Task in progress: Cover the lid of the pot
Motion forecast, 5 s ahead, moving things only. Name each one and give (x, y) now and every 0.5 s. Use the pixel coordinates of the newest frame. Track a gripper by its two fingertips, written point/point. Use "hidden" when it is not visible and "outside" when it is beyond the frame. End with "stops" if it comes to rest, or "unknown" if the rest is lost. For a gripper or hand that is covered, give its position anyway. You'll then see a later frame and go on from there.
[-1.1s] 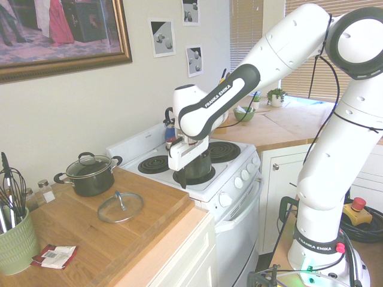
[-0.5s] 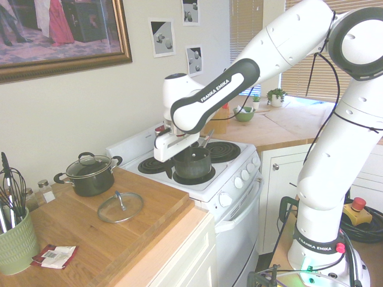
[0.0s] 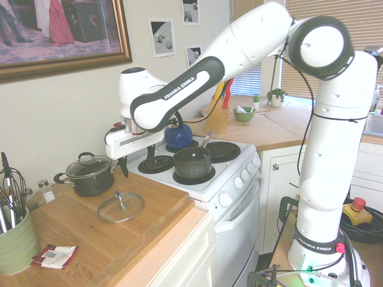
glass lid with metal handle: (120, 207) (120, 207) (120, 207) (120, 207) (122, 204) (126, 195) (130, 187) (141, 164) (165, 152) (189, 151) (191, 153)
robot gripper: (127, 178)/(149, 167) (109, 194)/(132, 184) (112, 204)/(136, 192) (115, 204)/(133, 195) (118, 200)/(132, 194) (123, 191)/(133, 187) (127, 182)/(133, 180) (137, 158)/(142, 157) (161, 146)/(167, 144) (185, 145)/(190, 144) (187, 147)/(192, 146)

